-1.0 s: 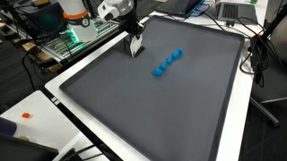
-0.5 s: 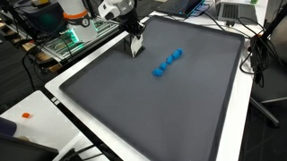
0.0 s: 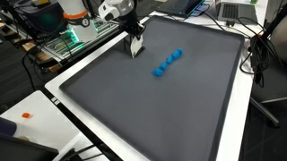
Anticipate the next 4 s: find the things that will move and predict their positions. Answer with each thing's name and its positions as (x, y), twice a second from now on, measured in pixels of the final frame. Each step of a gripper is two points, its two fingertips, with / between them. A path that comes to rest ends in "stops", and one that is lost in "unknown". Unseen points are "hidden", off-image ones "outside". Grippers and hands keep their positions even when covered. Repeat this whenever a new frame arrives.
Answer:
gripper: (138, 39)/(138, 39) (139, 39)/(139, 39) (139, 39)/(140, 39) (135, 40)/(141, 41) (131, 37)/(145, 39) (128, 32)/(143, 35) (127, 27)/(146, 28) (135, 25)/(156, 21) (148, 27)/(165, 19)

